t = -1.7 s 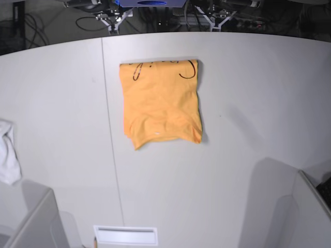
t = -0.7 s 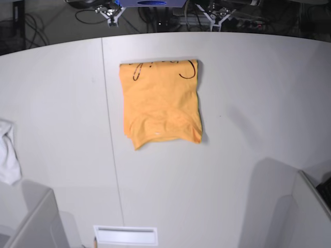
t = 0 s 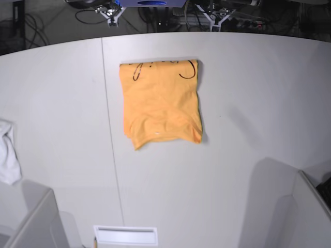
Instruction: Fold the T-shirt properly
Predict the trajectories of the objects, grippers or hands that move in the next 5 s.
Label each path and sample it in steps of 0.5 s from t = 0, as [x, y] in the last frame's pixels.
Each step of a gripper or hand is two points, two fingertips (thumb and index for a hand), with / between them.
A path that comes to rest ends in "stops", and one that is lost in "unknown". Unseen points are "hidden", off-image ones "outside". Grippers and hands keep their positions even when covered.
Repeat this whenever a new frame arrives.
orange T-shirt: [161, 102] [161, 102] [161, 102] [161, 102] [161, 102] [158, 104] [188, 109] [257, 115] [284, 121] hidden hidden
hand on the left: outside outside outside outside outside [257, 76]/[240, 81] [228, 128]/[209, 126] [291, 128]/[279, 131] [321, 122]/[310, 132] [321, 96]/[321, 95] [321, 75]/[329, 66]
hand on the right: outside outside outside outside outside [321, 66]/[323, 78] [321, 84]/[324, 96] [321, 83]/[324, 96] outside outside outside

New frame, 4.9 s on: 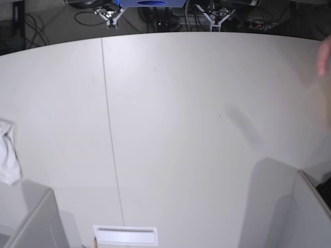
orange T-shirt: hidden hidden [322, 98] [252, 116] [182, 135] [154, 139] [150, 139] [155, 141] [163, 143] [169, 144] [169, 142]
hand on the left: [321, 75]/[329, 66] outside outside outside [121, 107]/[100, 92] [151, 105]/[136, 94] [235, 97]/[224, 93] [260, 90]/[250, 88] [270, 84]/[261, 81] [244, 86]/[233, 83] [105, 85]/[89, 71]
hand on the right: outside outside outside outside [139, 214]/[136, 223] [174, 207]/[173, 215] [225, 168]/[230, 176] [239, 172]/[242, 181] [243, 186]/[243, 198] [249, 167]/[243, 179] [256, 71]/[250, 83]
robot's right gripper: [116, 7]/[116, 7] [116, 7]/[116, 7] [116, 7]/[116, 7] [116, 7]/[116, 7] [117, 8]/[117, 8] [124, 8]/[124, 8] stops

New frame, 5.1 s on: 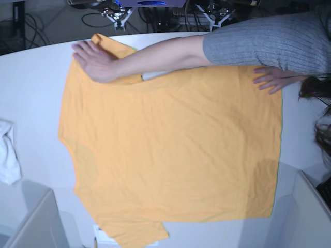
hand on the left: [88, 74]/[73, 55] [233, 51]/[221, 45] [320, 37]/[310, 39] outside outside outside outside outside outside outside outside

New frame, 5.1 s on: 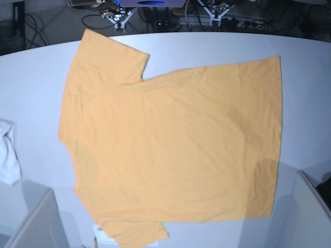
robot's left gripper: [211, 4]/[211, 4] [211, 8]/[211, 8] [214, 3]/[214, 3] outside outside [260, 30]/[260, 30] [299, 44]/[280, 50] [309, 47]/[289, 53] [301, 50]/[283, 57] [282, 66]/[267, 73] [275, 68]/[264, 73]
robot's right gripper: [124, 11]/[124, 11] [118, 13]/[118, 13] [118, 2]/[118, 2] outside outside [56, 37]/[56, 37] [72, 82]/[61, 73] [63, 84]/[56, 74] [87, 83]/[79, 75] stops

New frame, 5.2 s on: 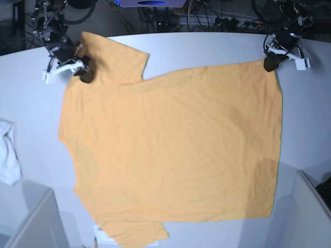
orange T-shirt: [169, 139] [173, 134] [176, 131] [176, 138] [177, 145] [177, 152] [177, 156] [176, 157] stops
robot's left gripper: [267, 67]/[266, 68] [272, 62]/[271, 62] [281, 65]/[280, 65] [283, 78]/[282, 78] [279, 91]/[279, 91] [285, 108]/[284, 109] [284, 118]/[284, 119] [280, 124]/[279, 124] [285, 127]/[285, 127] [287, 132]/[286, 132] [291, 128]/[281, 135]
robot's right gripper: [87, 81]/[82, 77] [87, 70]/[87, 70] [87, 81]/[87, 81] [91, 103]/[90, 103] [89, 117]/[88, 117] [90, 133]/[90, 132] [97, 146]/[97, 145] [93, 154]/[93, 154] [105, 162]/[105, 162] [109, 162]/[109, 162] [104, 166]/[96, 160]

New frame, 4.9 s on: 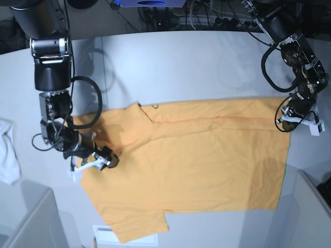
orange T-shirt: [177, 159] [177, 159] [177, 159] [177, 159] [177, 159] [177, 159] [178, 156] [181, 143] [181, 128] [180, 115] [182, 109]
robot's left gripper: [287, 130]/[284, 132] [311, 141]/[292, 154] [304, 91]/[288, 104] [293, 99]/[281, 114] [291, 102]/[280, 116] [283, 103]/[283, 104] [297, 116]/[296, 116] [307, 126]/[306, 126] [296, 76]/[296, 76] [299, 64]/[299, 64] [299, 55]/[298, 55]
robot's right gripper: [112, 168]/[103, 160] [67, 156]/[62, 149] [66, 118]/[63, 110] [70, 128]/[66, 116] [71, 132]/[67, 120] [69, 125]/[69, 124] [64, 126]/[64, 125] [64, 132]/[64, 131] [67, 85]/[67, 84] [63, 68]/[63, 67] [64, 64]/[64, 64]

